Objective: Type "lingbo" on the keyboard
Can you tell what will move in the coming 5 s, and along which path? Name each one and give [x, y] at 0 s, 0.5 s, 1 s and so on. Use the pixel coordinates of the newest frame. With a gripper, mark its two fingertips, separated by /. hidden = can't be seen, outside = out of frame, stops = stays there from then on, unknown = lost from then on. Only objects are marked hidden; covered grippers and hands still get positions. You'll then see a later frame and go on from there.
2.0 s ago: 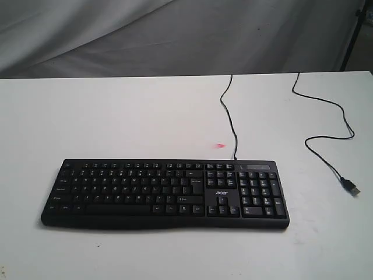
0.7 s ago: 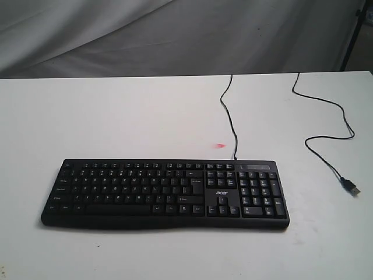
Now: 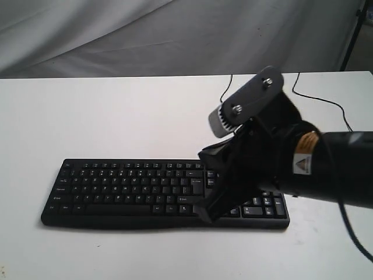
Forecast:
robot's right gripper: [204, 159]/[204, 159] [153, 163]/[153, 163] [139, 178]/[139, 178] [143, 185]/[143, 185] [151, 182]/[151, 182] [152, 185]/[152, 185] [151, 184]/[151, 184] [153, 188]/[153, 188] [151, 182]/[151, 182] [138, 175]/[138, 175] [139, 180]/[139, 180]

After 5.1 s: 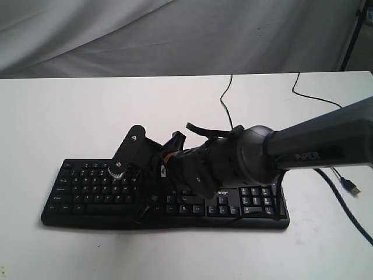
robot's right gripper: [139, 180]/[139, 180] [136, 169]/[136, 169] [122, 195]/[122, 195] [120, 194]/[120, 194] [121, 198]/[121, 198] [123, 201]/[123, 201] [122, 199]/[122, 199] [106, 181]/[106, 181] [106, 184]/[106, 184] [108, 188]/[108, 188] [111, 191]/[111, 191]

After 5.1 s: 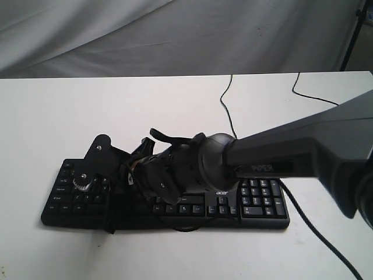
robot's right gripper: [111, 190]/[111, 190] [110, 182]/[110, 182] [114, 191]/[114, 191] [112, 194]/[112, 194] [114, 200]/[114, 200] [107, 183]/[107, 183] [145, 167]/[145, 167] [148, 177]/[148, 177] [150, 175]/[150, 175] [151, 177]/[151, 177] [157, 160]/[157, 160]

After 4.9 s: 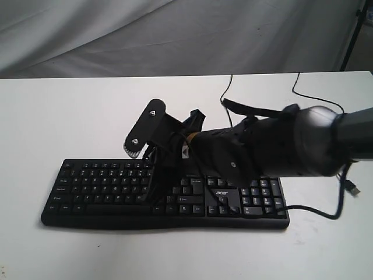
robot's right gripper: [150, 159]/[150, 159] [249, 128]/[249, 128] [347, 180]/[347, 180] outside outside outside stops

